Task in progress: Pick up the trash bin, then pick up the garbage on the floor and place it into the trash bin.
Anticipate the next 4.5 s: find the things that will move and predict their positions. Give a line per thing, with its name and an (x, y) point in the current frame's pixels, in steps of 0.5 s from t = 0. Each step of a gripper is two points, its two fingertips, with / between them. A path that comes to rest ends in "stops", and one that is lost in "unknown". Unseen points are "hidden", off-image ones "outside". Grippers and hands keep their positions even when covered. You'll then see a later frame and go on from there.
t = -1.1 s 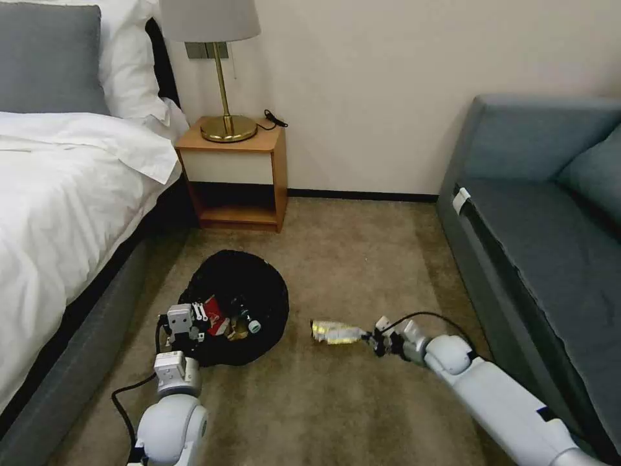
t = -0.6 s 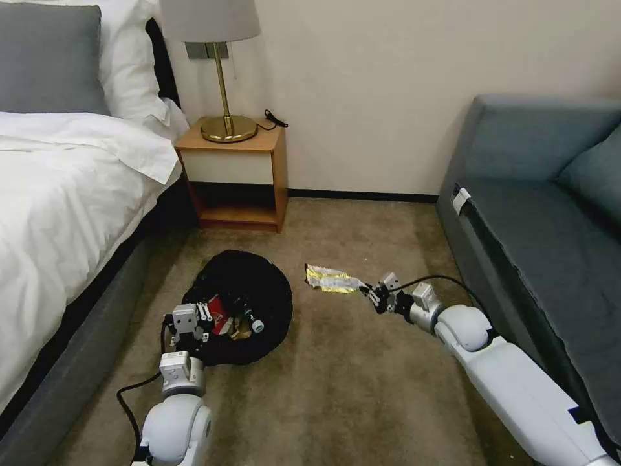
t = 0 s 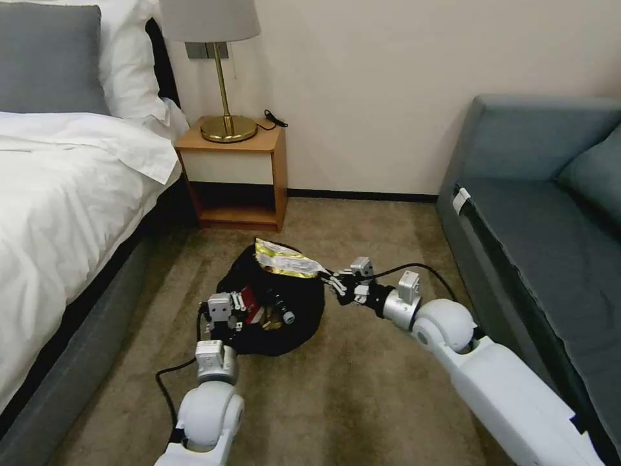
trash bin with black liner: (271, 299) (287, 294) (291, 292) (286, 294) (276, 296) (252, 280) (242, 279) (244, 289) (244, 294) (244, 294)
silver and yellow wrapper: (287, 261) (289, 274) (295, 281) (296, 285) (277, 293) (251, 276) (241, 276) (241, 288) (241, 295) (241, 296)
robot's left gripper: (233, 276)/(235, 276) (256, 274)/(257, 274) (247, 273)/(249, 273) (245, 275)/(247, 275) (233, 278)/(235, 278) (207, 278)/(208, 277) (205, 280)/(206, 278) (209, 272)/(222, 261) (142, 278)/(188, 266) (137, 281)/(194, 277)
robot's right gripper: (314, 270)/(314, 270) (304, 282)/(304, 282) (314, 290)/(311, 292) (315, 279)/(297, 296) (339, 250)/(311, 273) (366, 242)/(337, 263) (353, 246)/(325, 266) (360, 247)/(331, 266) (414, 250)/(378, 254) (460, 287)/(419, 279)

